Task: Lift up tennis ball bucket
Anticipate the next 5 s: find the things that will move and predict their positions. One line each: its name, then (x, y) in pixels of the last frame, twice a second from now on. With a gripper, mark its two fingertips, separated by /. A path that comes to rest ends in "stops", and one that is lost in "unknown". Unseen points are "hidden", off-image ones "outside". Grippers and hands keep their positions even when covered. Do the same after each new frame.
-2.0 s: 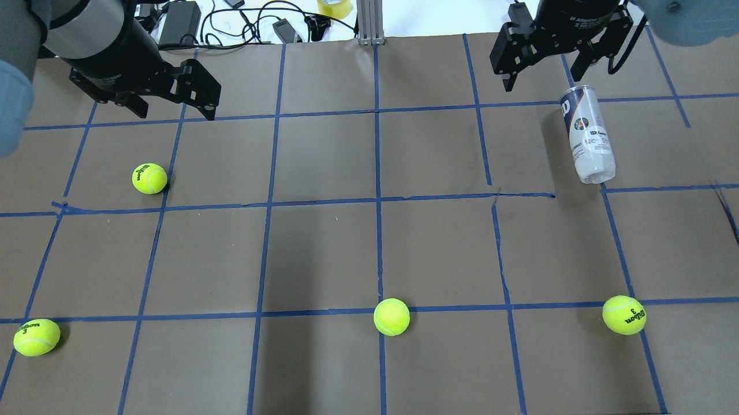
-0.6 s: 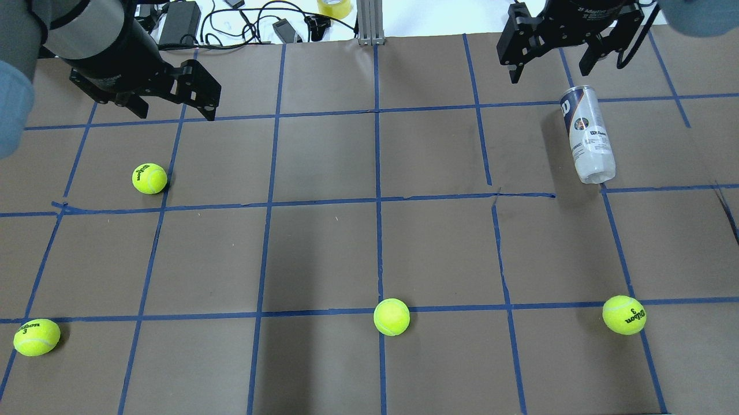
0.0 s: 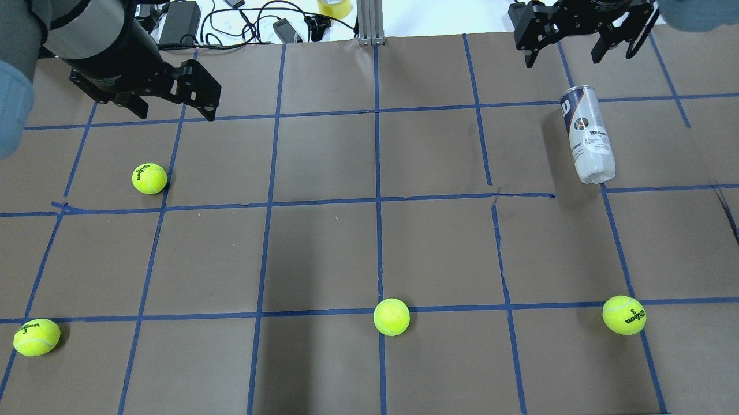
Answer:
white and blue tennis ball can: (588, 134) (588, 134) (588, 134) (588, 134) (588, 134) (588, 134) (589, 131) (590, 129) (568, 122) (532, 116) (495, 121)
robot's right gripper: (531, 64)/(591, 60) (574, 67)/(625, 69) (575, 67)/(621, 69) (572, 81)/(613, 82) (564, 95)/(604, 95) (560, 108)/(598, 106) (560, 114)/(592, 111) (558, 107)/(586, 102) (532, 100)/(553, 93) (490, 96)/(508, 86) (453, 110)/(468, 96)

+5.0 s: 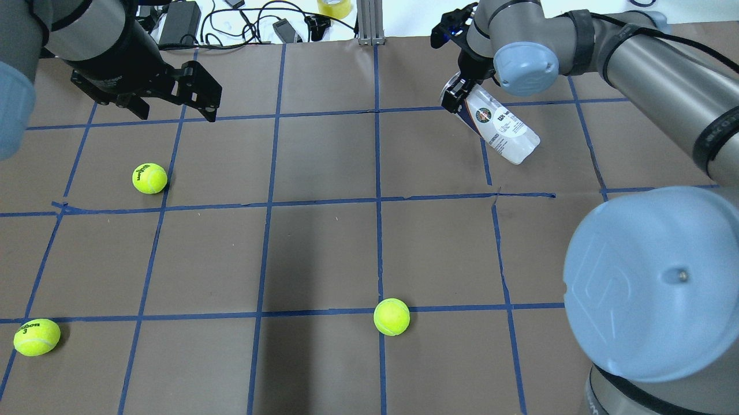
white and blue tennis ball can: (493, 121) (443, 133) (399, 149) (374, 164) (370, 180) (353, 197) stops
robot's left gripper: (150, 114)/(211, 115) (149, 114)/(211, 115) (149, 114)/(211, 115) (149, 114)/(211, 115) (149, 114)/(211, 115) (149, 114)/(210, 115) (149, 114)/(211, 115) (161, 119)/(220, 120) (209, 135)/(258, 132) (257, 152)/(297, 145) (286, 176)/(318, 166)
robot's right gripper: (451, 111)/(466, 97) (395, 131)/(405, 112) (360, 156)/(364, 134) (335, 177)/(337, 155) (334, 192)/(336, 170) (319, 212)/(321, 176) (323, 206)/(326, 169) (349, 174)/(356, 137) (408, 124)/(423, 88) (462, 97)/(494, 70) (493, 89)/(534, 65)

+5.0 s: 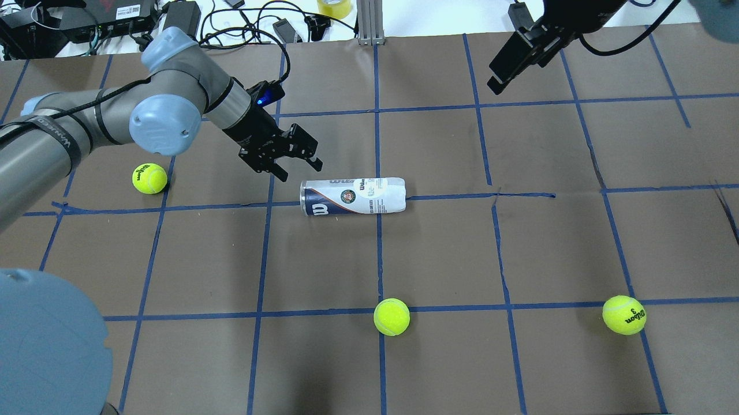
white and blue tennis ball can: (352, 197) (354, 196) (363, 190) (344, 170) (325, 139) (308, 123) (311, 122) (309, 131) (306, 134) (299, 130) (299, 130)
robot's left gripper: (287, 177)/(319, 167) (307, 198)/(333, 183) (319, 188)/(328, 182) (318, 153)/(322, 149) (312, 113)/(314, 111) (300, 98)/(302, 97) (316, 99)/(319, 99) (318, 111)/(321, 111) (314, 113)/(317, 113) (306, 105)/(326, 103) (283, 66)/(335, 61)
robot's right gripper: (493, 88)/(535, 64) (503, 84)/(548, 59) (515, 83)/(565, 59) (516, 77)/(574, 61) (523, 72)/(588, 66) (523, 72)/(591, 73) (517, 75)/(585, 77) (508, 85)/(577, 87) (506, 100)/(574, 103) stops

